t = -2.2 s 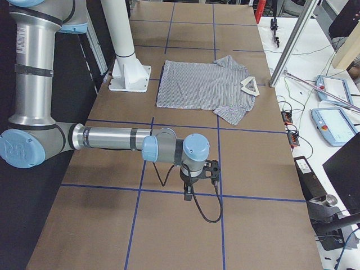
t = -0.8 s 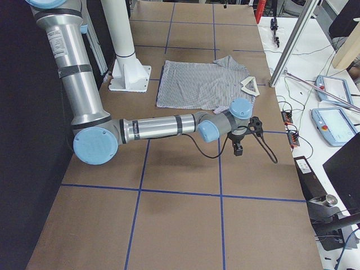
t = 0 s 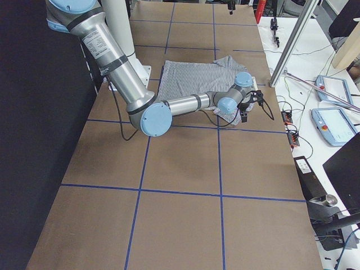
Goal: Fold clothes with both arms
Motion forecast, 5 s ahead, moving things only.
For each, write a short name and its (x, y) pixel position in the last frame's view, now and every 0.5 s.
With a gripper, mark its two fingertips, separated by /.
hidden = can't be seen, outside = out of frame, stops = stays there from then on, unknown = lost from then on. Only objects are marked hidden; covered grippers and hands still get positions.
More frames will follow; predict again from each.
robot's left gripper: (234, 11)/(231, 15) (234, 11)/(231, 15) (234, 11)/(231, 15) (234, 11)/(231, 15) (234, 10)/(231, 15) (234, 10)/(231, 14) (234, 9)/(232, 13) (234, 9)/(232, 13) (235, 9)/(233, 13) (236, 18)/(236, 21) (230, 39)/(232, 42)
robot's right gripper: (239, 109)/(241, 122) (233, 116)/(234, 127) (231, 118)/(232, 128) (232, 121)/(232, 126) (234, 123)/(234, 123) (234, 109)/(234, 109) (230, 92)/(230, 92) (239, 84)/(239, 84) (237, 80)/(240, 88) (234, 72)/(235, 83) (233, 78)/(233, 90)

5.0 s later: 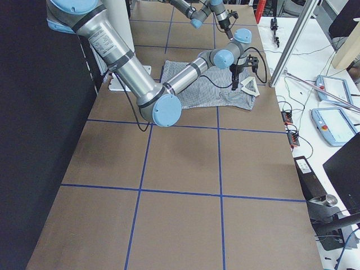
robot's left gripper: (230, 39)/(232, 43) (226, 50)/(230, 55) (226, 52)/(230, 58) (226, 53)/(230, 59) (227, 54)/(230, 59) (229, 57)/(230, 58) (231, 57)/(231, 57) (235, 59)/(235, 59) (238, 68)/(238, 69) (235, 66)/(240, 69) (223, 58)/(226, 62)
robot's right gripper: (233, 78)/(233, 90) (234, 78)/(234, 90) (234, 78)/(234, 89) (233, 78)/(234, 90) (233, 78)/(233, 90) (233, 78)/(233, 90) (233, 79)/(233, 90) (233, 79)/(233, 91) (233, 79)/(233, 91) (232, 80)/(232, 92) (216, 83)/(216, 96)

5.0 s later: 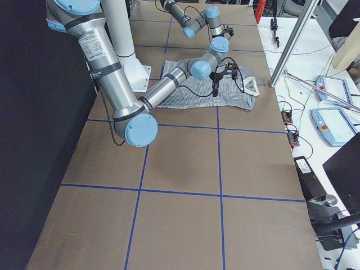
robot's left gripper: (222, 57)/(224, 61) (211, 41)/(210, 46) (206, 36)/(204, 39) (205, 36)/(204, 39) (205, 36)/(204, 39) (205, 35)/(204, 38) (205, 35)/(204, 38) (204, 36)/(203, 40) (198, 41)/(198, 44) stops
robot's right gripper: (214, 84)/(214, 96) (185, 85)/(182, 96) (168, 89)/(165, 100) (166, 96)/(162, 107) (164, 98)/(160, 108) (163, 99)/(159, 108) (162, 103)/(161, 104) (161, 97)/(161, 97) (162, 95)/(161, 98) (163, 96)/(159, 106) (163, 99)/(159, 109)

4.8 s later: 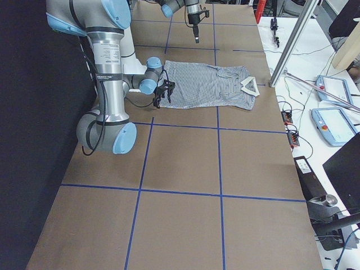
robot's left gripper: (198, 41)/(198, 44) (198, 41)/(198, 43) (199, 40)/(199, 42) (199, 40)/(199, 42) (187, 46)/(189, 49) (170, 55)/(174, 60) (166, 58)/(170, 64) (167, 59)/(171, 65) (167, 59)/(171, 65) (169, 62)/(170, 64) (169, 63)/(169, 63)
robot's right gripper: (163, 98)/(159, 108) (162, 100)/(158, 109) (161, 102)/(159, 106) (159, 102)/(159, 102) (161, 97)/(161, 97) (162, 93)/(162, 93) stops

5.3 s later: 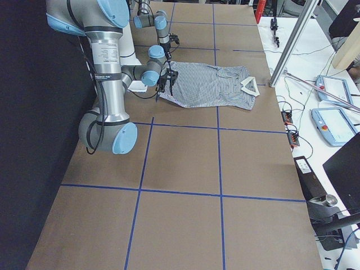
striped polo shirt: (205, 86) (201, 84) (197, 82) (193, 81) (194, 82) (197, 83) (202, 84) (206, 84) (208, 82) stops
robot's left gripper: (169, 63)/(169, 63) (169, 61)/(169, 61) (168, 56)/(168, 56) (158, 44)/(158, 44) (151, 43)/(151, 43) (170, 43)/(170, 44) (190, 43)/(190, 43) (205, 47)/(205, 47) (216, 51)/(216, 51) (220, 55)/(220, 55) (220, 55)/(220, 55)
robot's right gripper: (163, 92)/(163, 92) (163, 89)/(163, 89) (160, 86)/(160, 86) (148, 80)/(147, 80) (148, 76)/(148, 76) (173, 78)/(173, 78) (198, 80)/(198, 80) (218, 84)/(218, 84) (226, 95)/(226, 95) (230, 97)/(230, 97) (232, 99)/(232, 99)

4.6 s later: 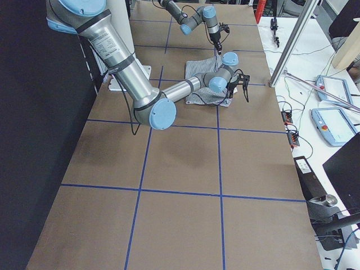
striped polo shirt: (209, 83) (209, 83) (209, 83) (209, 84) (209, 84) (209, 84) (209, 84) (209, 84) (210, 84) (204, 86) (197, 89)
robot's left gripper: (220, 55)/(220, 55) (220, 55)/(220, 55) (220, 55)/(221, 56) (220, 52)/(223, 55) (220, 48)/(223, 52) (219, 46)/(223, 50) stops
robot's right gripper: (231, 97)/(231, 98) (233, 98)/(233, 99) (233, 98)/(232, 99) (232, 93)/(230, 101) (222, 88)/(219, 100) (200, 91)/(197, 103) (192, 94)/(188, 105) (190, 100)/(188, 106) (190, 102)/(189, 105) (191, 96)/(191, 97) (180, 99)/(180, 99)

